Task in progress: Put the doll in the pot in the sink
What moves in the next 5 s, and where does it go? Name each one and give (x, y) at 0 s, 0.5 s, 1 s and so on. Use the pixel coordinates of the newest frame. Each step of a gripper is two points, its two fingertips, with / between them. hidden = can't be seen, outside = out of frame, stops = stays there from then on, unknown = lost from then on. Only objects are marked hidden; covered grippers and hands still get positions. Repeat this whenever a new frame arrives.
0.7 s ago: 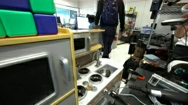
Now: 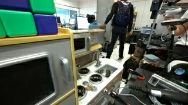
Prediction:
gripper: (153, 19)/(153, 12) (144, 8)/outside outside outside outside (136, 13)/(134, 1) (113, 44)/(108, 44) (105, 55)/(98, 58) (102, 58)/(96, 63) (102, 61)/(95, 65) (101, 73)/(93, 78)

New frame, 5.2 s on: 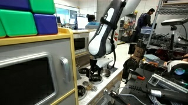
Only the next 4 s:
small tan plush doll: (89, 87) (89, 87) (89, 85) (90, 83) (91, 80) (100, 73) (109, 69) (105, 74) (104, 74)
gripper: (99, 75)/(91, 81) (94, 80)/(86, 85) (96, 85)/(89, 90) (95, 85)/(92, 87) (94, 82)/(94, 82) (102, 74)/(102, 74) (111, 70)/(111, 70) (109, 67)/(106, 67) (111, 64)/(103, 64)

